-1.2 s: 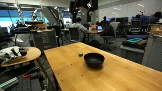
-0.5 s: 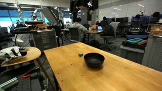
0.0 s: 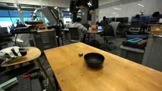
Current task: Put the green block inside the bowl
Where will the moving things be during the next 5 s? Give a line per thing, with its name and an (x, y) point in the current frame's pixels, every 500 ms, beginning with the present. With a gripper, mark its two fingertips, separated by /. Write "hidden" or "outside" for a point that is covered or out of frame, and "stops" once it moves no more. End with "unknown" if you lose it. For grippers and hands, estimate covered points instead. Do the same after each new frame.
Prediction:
gripper: (89, 20)/(76, 22) (89, 24)/(76, 25) (86, 30)/(78, 31) (84, 35)/(78, 35) (83, 40)/(79, 39) (83, 42)/(79, 41) (83, 45)/(79, 44) (80, 48)/(76, 46) (80, 51)/(76, 49) (80, 54)/(76, 52) (81, 56)/(77, 53)

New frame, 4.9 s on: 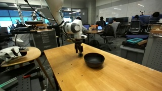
green block: (80, 54) (81, 55) (81, 55) (83, 54) (88, 51) (93, 47) (96, 48) (93, 53) (92, 58) (92, 61) (92, 61)
gripper: (81, 55)/(77, 53) (81, 56)/(79, 54) (81, 56)/(79, 54) (82, 55)/(80, 54) (87, 52)/(86, 50) (93, 47)/(91, 46) (96, 49)/(94, 48) (92, 54)/(90, 52) (91, 59)/(89, 57) (92, 63)/(90, 60) (98, 60)/(94, 56)

